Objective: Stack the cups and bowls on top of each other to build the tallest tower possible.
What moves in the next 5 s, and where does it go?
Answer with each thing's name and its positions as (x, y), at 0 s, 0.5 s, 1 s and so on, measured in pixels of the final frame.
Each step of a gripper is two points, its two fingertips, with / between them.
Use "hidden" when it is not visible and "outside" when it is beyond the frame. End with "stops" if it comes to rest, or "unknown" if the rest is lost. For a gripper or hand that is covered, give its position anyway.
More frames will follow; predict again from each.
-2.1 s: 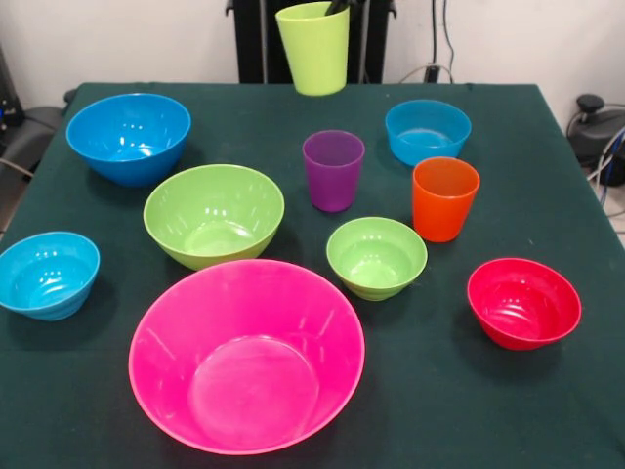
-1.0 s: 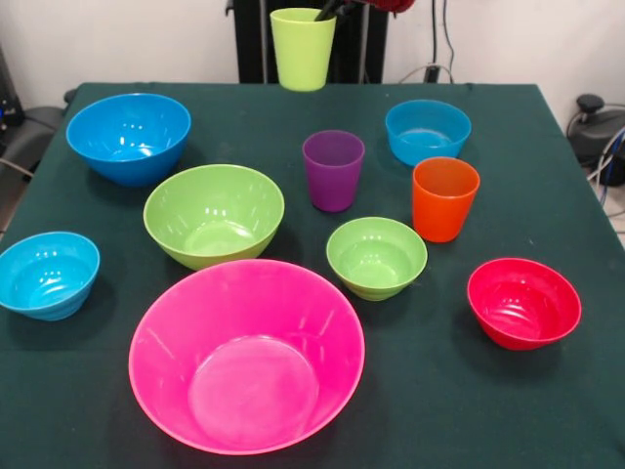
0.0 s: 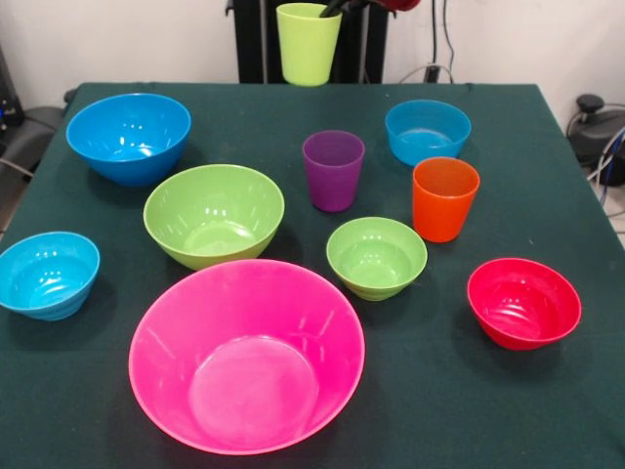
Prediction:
green cup: (308, 44) (307, 50) (312, 56) (329, 64) (334, 67) (335, 67) (335, 67) (335, 66) (337, 65) stops
gripper: (334, 25)/(334, 25) (333, 31)/(333, 31) (338, 36)/(338, 36) (353, 45)/(353, 45) (359, 49)/(359, 49) (360, 49)/(360, 49) (360, 49)/(360, 49) (360, 48)/(360, 48) (361, 46)/(361, 46) stops

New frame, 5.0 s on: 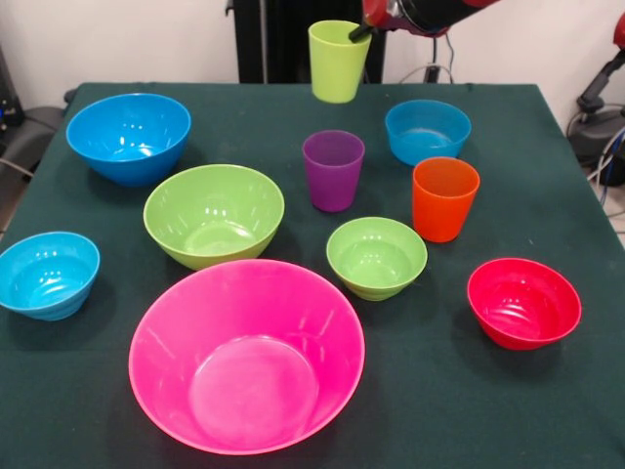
green cup: (338, 61) (339, 61) (343, 61) (341, 67) (339, 68) (340, 66) (345, 70) (350, 86) (350, 90) (348, 76) (361, 46)
gripper: (362, 42)/(362, 42) (363, 41)/(363, 41) (368, 41)/(368, 41) (365, 48)/(365, 48) (364, 47)/(364, 47) (364, 48)/(364, 48) (369, 50)/(369, 50) (377, 70)/(377, 70) (375, 75)/(375, 75) (374, 58)/(374, 58) (390, 28)/(390, 28)

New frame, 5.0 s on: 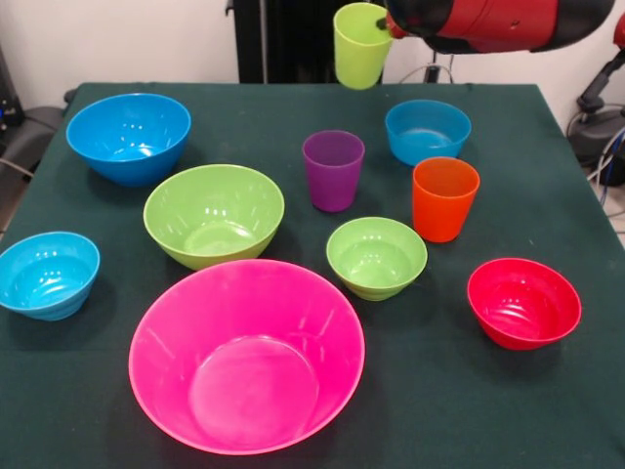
green cup: (361, 46) (378, 53) (378, 75) (361, 100) (357, 110) (367, 106) (368, 93) (357, 79) (331, 66) (310, 64) (318, 69)
gripper: (391, 28)/(391, 28) (409, 34)/(409, 34) (412, 52)/(412, 52) (389, 79)/(389, 79) (385, 94)/(385, 94) (399, 86)/(399, 86) (400, 69)/(400, 69) (390, 54)/(390, 54) (363, 44)/(363, 44) (343, 43)/(343, 43) (351, 46)/(351, 46)

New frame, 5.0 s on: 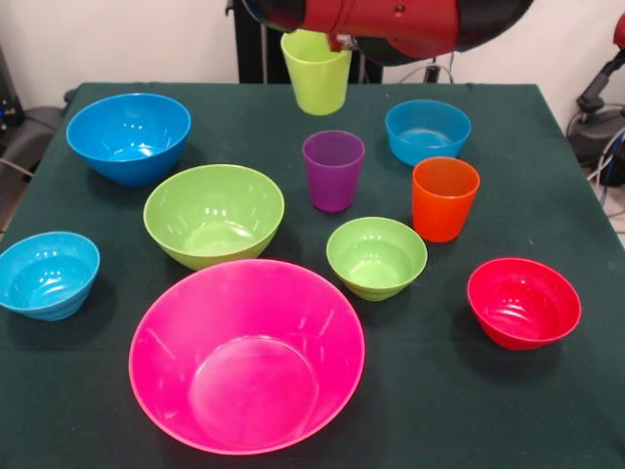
green cup: (318, 69) (348, 74) (356, 78) (350, 84) (355, 108) (361, 127) (363, 129) (361, 104) (348, 66) (331, 49) (328, 56)
gripper: (350, 46)/(350, 46) (382, 51)/(382, 51) (392, 53)/(392, 53) (381, 60)/(381, 60) (386, 84)/(386, 84) (396, 104)/(396, 104) (399, 106)/(399, 106) (394, 78)/(394, 78) (380, 26)/(380, 26) (363, 14)/(363, 14) (362, 30)/(362, 30)

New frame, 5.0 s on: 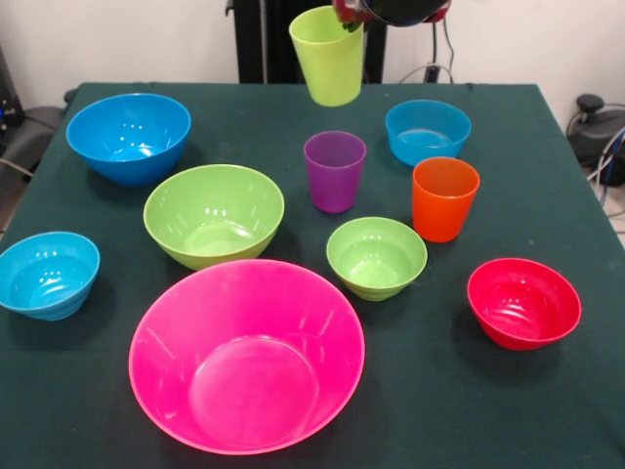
green cup: (328, 56) (329, 64) (328, 64) (328, 62) (329, 66) (330, 69) (330, 69) (335, 79) (341, 96) (347, 103) (351, 112)
gripper: (362, 30)/(362, 30) (360, 40)/(360, 40) (359, 38)/(359, 38) (359, 36)/(359, 36) (360, 41)/(360, 41) (360, 44)/(360, 44) (360, 44)/(360, 44) (364, 52)/(364, 52) (371, 74)/(371, 74) (376, 77)/(376, 77) (380, 87)/(380, 87)

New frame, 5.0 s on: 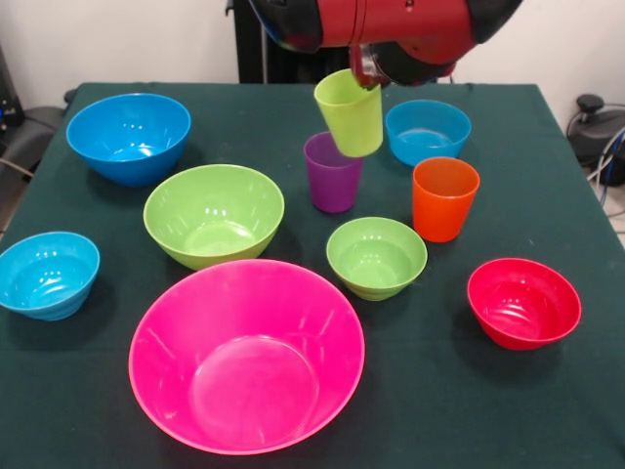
green cup: (351, 112) (355, 125) (339, 128) (330, 129) (329, 128) (328, 121) (327, 119) (328, 126) (328, 125) (329, 123) (331, 112)
gripper: (380, 87)/(380, 87) (381, 98)/(381, 98) (366, 103)/(366, 103) (359, 103)/(359, 103) (358, 102)/(358, 102) (357, 95)/(357, 95) (356, 92)/(356, 92) (358, 98)/(358, 98) (358, 98)/(358, 98) (359, 96)/(359, 96) (360, 87)/(360, 87)

